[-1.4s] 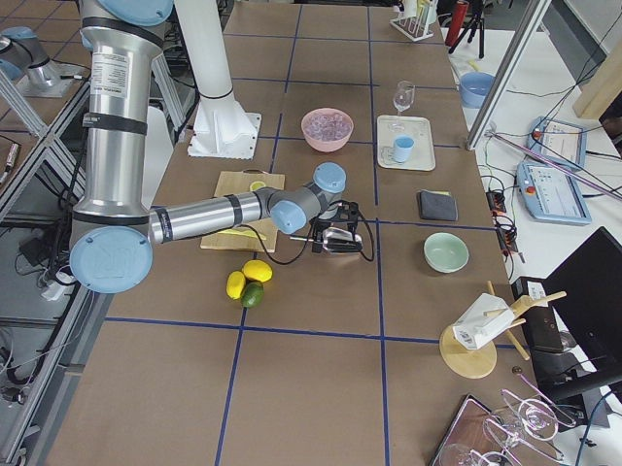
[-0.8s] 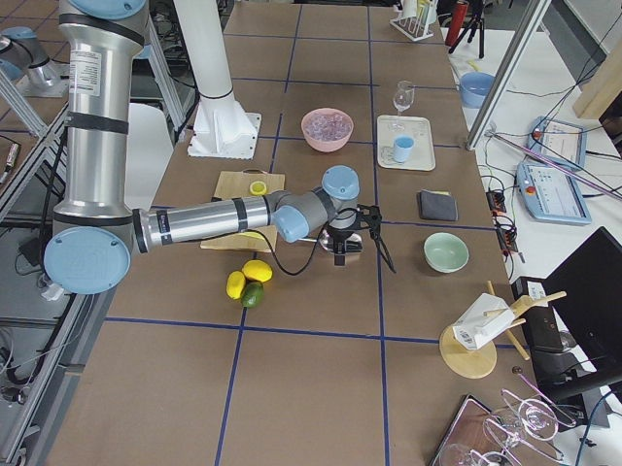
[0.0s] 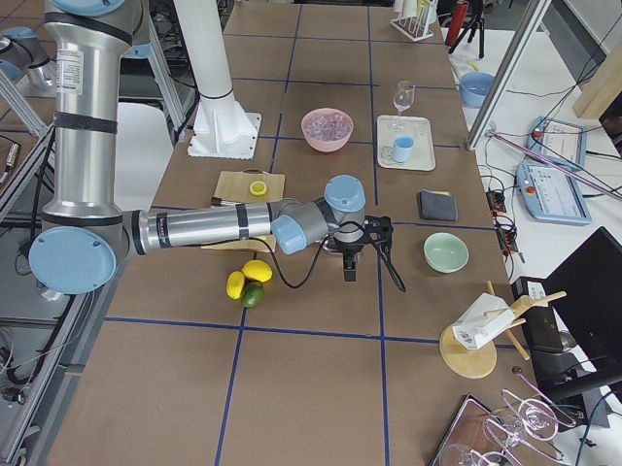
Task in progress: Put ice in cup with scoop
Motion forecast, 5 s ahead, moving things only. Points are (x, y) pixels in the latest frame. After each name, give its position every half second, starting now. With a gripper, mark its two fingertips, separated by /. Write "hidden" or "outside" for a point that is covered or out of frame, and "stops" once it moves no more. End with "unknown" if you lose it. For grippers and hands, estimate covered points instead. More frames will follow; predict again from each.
robot's right gripper: (351, 248)/(351, 277) (355, 259)/(356, 289) (351, 279)/(352, 311) (349, 290)/(350, 324) (351, 289)/(351, 323) (350, 272)/(350, 306) (350, 278)/(351, 312) stops

